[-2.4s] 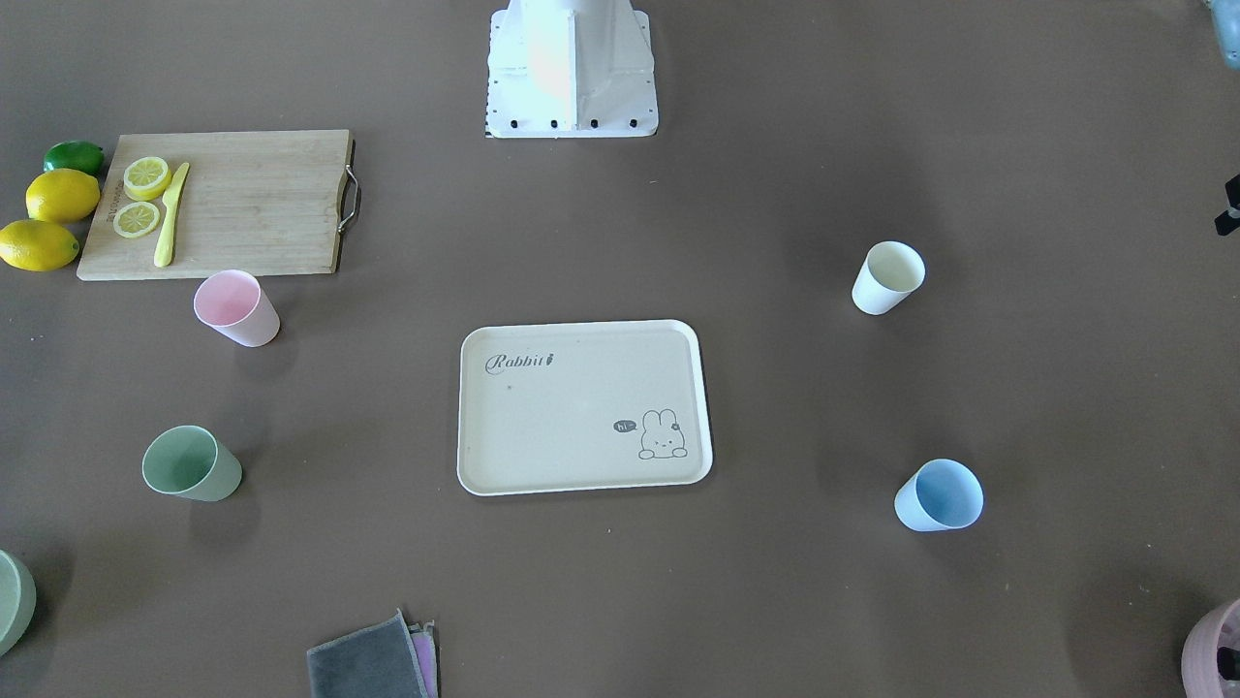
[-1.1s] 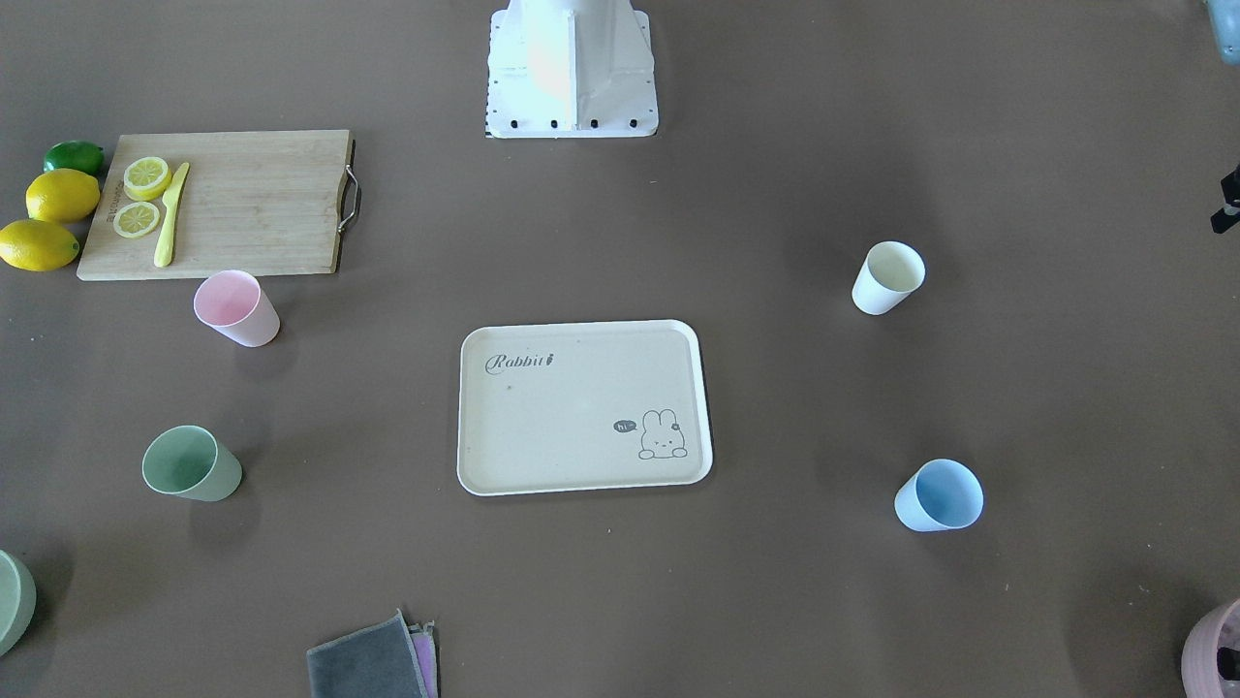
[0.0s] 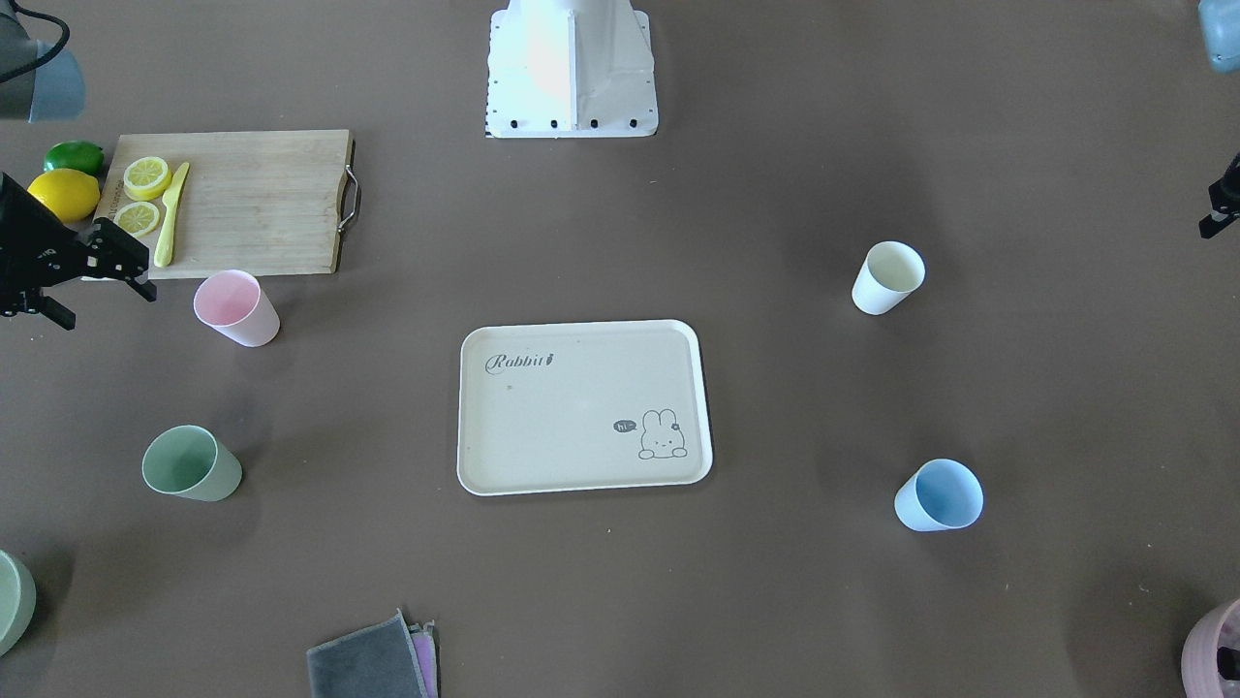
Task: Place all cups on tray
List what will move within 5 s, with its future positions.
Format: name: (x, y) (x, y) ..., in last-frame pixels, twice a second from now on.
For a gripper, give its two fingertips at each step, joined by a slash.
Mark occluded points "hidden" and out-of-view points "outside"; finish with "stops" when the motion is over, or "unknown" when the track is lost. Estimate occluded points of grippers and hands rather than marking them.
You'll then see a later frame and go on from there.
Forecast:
pink cup: (236, 308) (236, 308) (236, 308) (257, 309) (298, 310) (370, 314) (448, 319) (498, 324) (499, 330) stops
cream cup: (887, 277) (887, 277) (887, 277) (887, 277) (887, 277) (887, 277) (887, 277) (887, 277) (887, 277) (883, 276) (852, 266)
robot's left gripper: outside/(1206, 234) outside/(1205, 234) outside/(1205, 234) outside/(1202, 234) (1180, 266)/(1100, 256) (1015, 271)/(940, 261) (975, 277)/(904, 267) (970, 288)/(903, 277) (963, 284)/(899, 272) (936, 279)/(903, 273) (891, 268)/(890, 268)
robot's right gripper: (152, 297)/(76, 323) (208, 294)/(136, 321) (224, 306)/(171, 326) (216, 316)/(213, 317) (264, 318)/(261, 319) (367, 321)/(365, 322) (457, 333)/(454, 334) (472, 331)/(470, 332) (499, 320)/(457, 335) (460, 294)/(384, 320) (414, 295)/(338, 319)

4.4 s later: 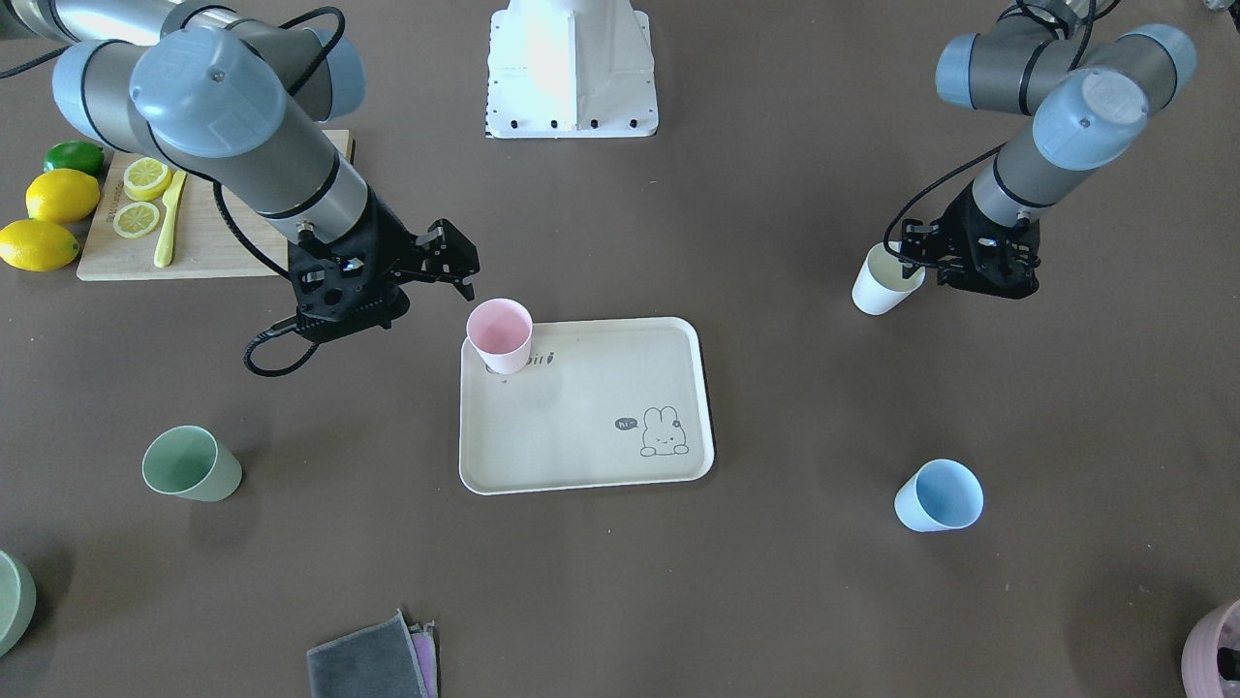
cream cup: (887, 277) (857, 267) (799, 286) (724, 323) (659, 355) (663, 361) stops
green cup: (192, 463) (192, 463) (192, 463) (192, 463) (192, 463) (192, 463) (192, 463) (193, 458) (262, 450) (376, 435) (471, 414)
robot's left gripper: (943, 280)/(901, 272) (900, 271)/(899, 271) (810, 258)/(808, 258) (722, 319)/(721, 319) (692, 350)/(690, 350) (711, 347)/(666, 340) (735, 322)/(661, 312) (766, 300)/(689, 293) (861, 334)/(783, 325) (991, 421)/(910, 408) (1012, 468)/(934, 456)
robot's right gripper: (470, 296)/(394, 322) (423, 294)/(347, 318) (344, 313)/(266, 332) (232, 369)/(147, 385) (160, 416)/(72, 428) (157, 456)/(70, 462) (160, 474)/(85, 478) (160, 459)/(141, 461) (207, 455)/(202, 455) (371, 432)/(368, 433) (456, 407)/(452, 407)

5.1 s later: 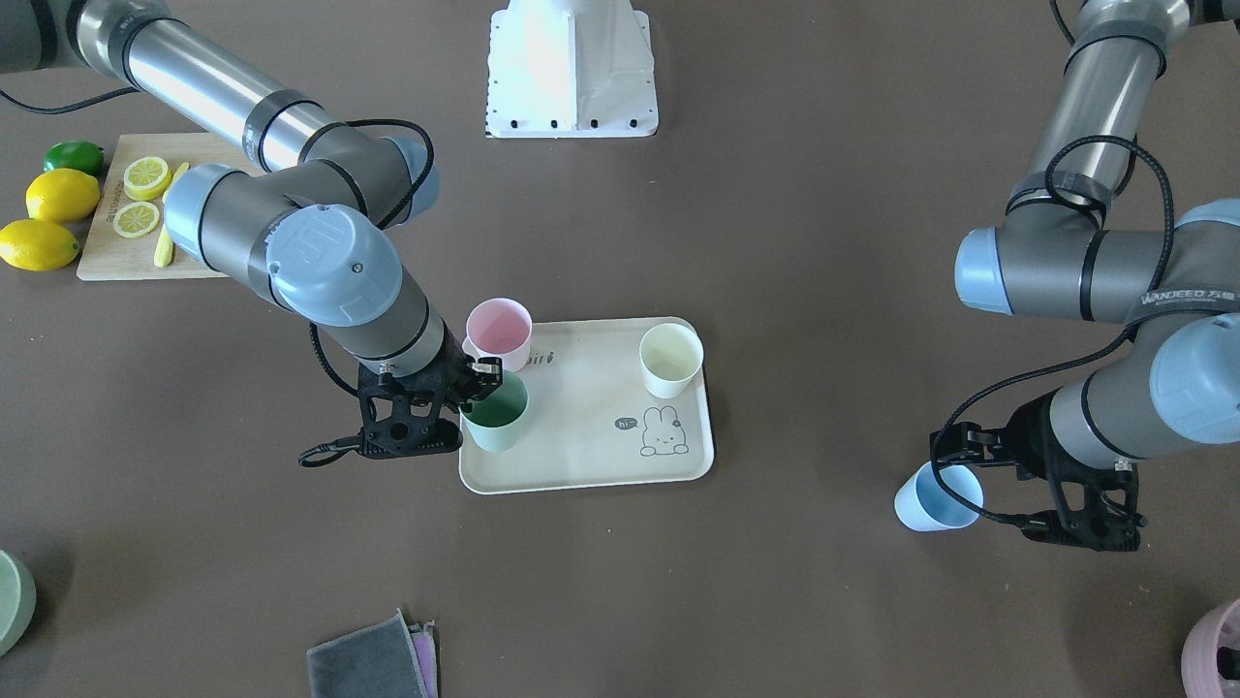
blue cup: (940, 496) (940, 496) (918, 492) (854, 480) (790, 467) (724, 449) (670, 434) stops
robot's left gripper: (1014, 472)/(936, 461) (1020, 489)/(944, 479) (999, 496)/(937, 486) (929, 493)/(927, 492) (797, 466)/(794, 466) (690, 416)/(688, 415) (723, 438)/(685, 435) (881, 420)/(809, 422) (1031, 414)/(957, 404) (1184, 385)/(1106, 367) outside/(1210, 324)
robot's right gripper: (467, 405)/(457, 406) (492, 399)/(431, 406) (473, 405)/(394, 412) (459, 401)/(379, 409) (406, 400)/(326, 407) (295, 408)/(214, 416) (269, 412)/(188, 420) (166, 423)/(81, 433) outside outside outside

